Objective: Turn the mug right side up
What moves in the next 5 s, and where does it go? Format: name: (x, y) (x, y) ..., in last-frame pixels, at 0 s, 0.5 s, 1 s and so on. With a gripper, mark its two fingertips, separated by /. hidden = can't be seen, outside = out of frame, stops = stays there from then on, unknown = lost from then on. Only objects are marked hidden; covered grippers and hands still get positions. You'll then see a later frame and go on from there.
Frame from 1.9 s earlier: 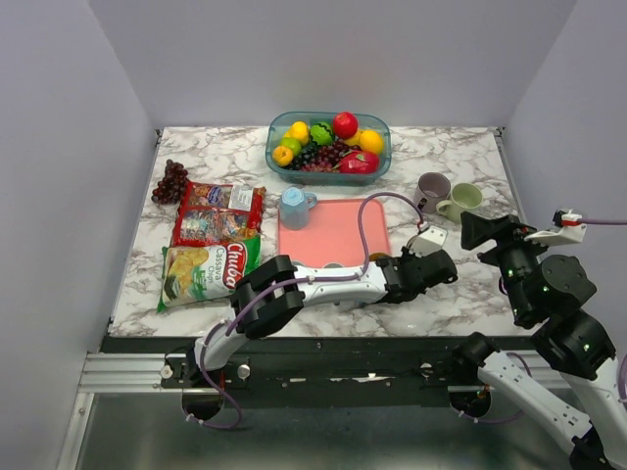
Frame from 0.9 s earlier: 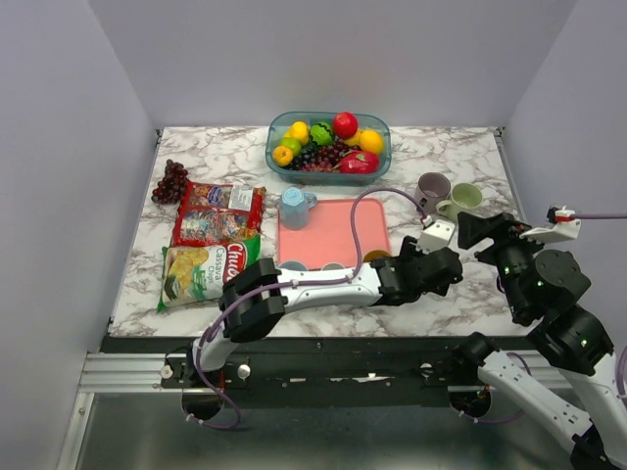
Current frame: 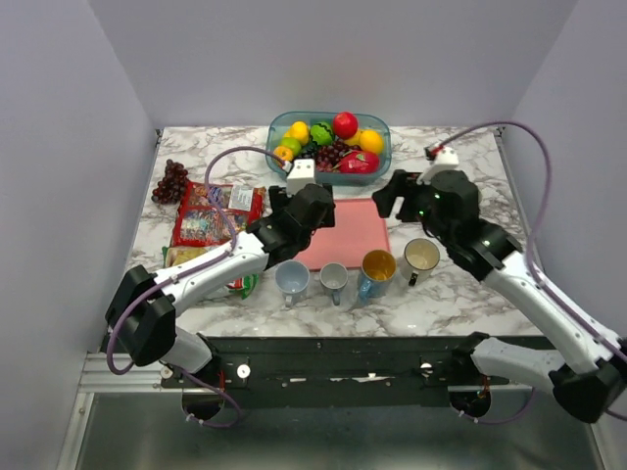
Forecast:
light blue faceted mug: hidden (296, 208) (296, 208) (296, 211) (297, 219) (298, 223) (299, 220) (300, 216) (310, 193) (331, 162) (356, 148)
robot's left gripper: (291, 208)/(325, 206) (254, 198)/(285, 190) (255, 202)/(285, 193) (257, 203)/(287, 194) (257, 206)/(287, 197) (256, 203)/(286, 193) (254, 200)/(285, 190) (252, 197)/(283, 187) (250, 198)/(281, 187) (283, 194)/(308, 198) (345, 196)/(353, 219)
robot's right gripper: (375, 194)/(403, 193) (315, 184)/(333, 183) (302, 188)/(316, 187) (306, 195)/(316, 194) (314, 219)/(323, 215) (314, 229)/(329, 215) (306, 237)/(314, 227) (313, 226)/(313, 226) (323, 221)/(323, 221) (342, 173)/(342, 173) (370, 171)/(370, 171)

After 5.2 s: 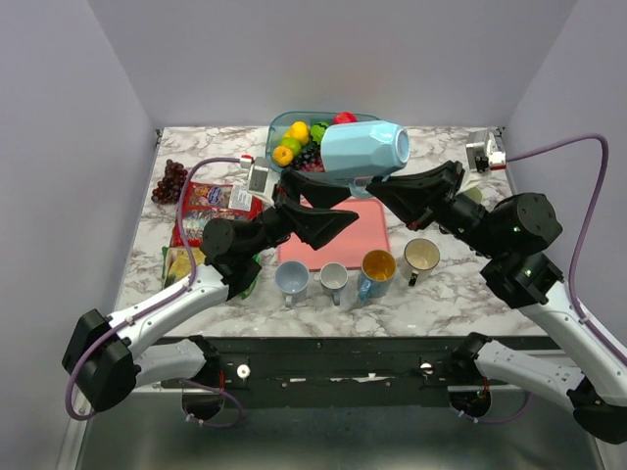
light blue faceted mug: (363, 153) (366, 164) (371, 162) (383, 159) (417, 160) (446, 180) (452, 213) hidden hidden hidden hidden
robot's left gripper: (354, 190)/(358, 212) (365, 188)/(364, 196) (374, 187)/(373, 194) (380, 188)/(380, 189) (404, 179)/(406, 179) (430, 199)/(433, 201) (432, 224)/(435, 226) (441, 232)/(444, 235) (442, 246)/(445, 248) (437, 249)/(440, 251) (438, 249)/(440, 251)
robot's right gripper: (372, 180)/(372, 180) (377, 192)/(377, 192) (375, 193)/(375, 193) (383, 189)/(383, 188) (415, 192)/(440, 192) (470, 205)/(496, 216) (502, 219)/(528, 232) (511, 225)/(536, 238) stops

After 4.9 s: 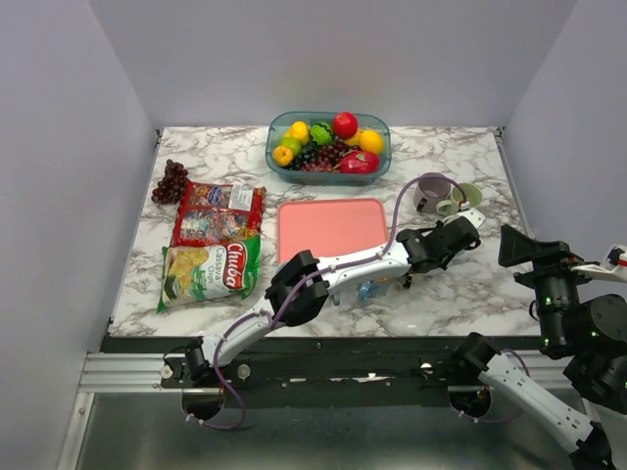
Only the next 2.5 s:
robot's left gripper: (438, 249)/(440, 251) (438, 244)/(449, 253) (429, 240)/(454, 260) (433, 194)/(467, 216) (317, 202)/(355, 221) unknown
robot's right gripper: (507, 223)/(533, 238) (507, 223)/(533, 238) (509, 223)/(535, 237) (525, 219)/(554, 233) (509, 213)/(544, 223) unknown

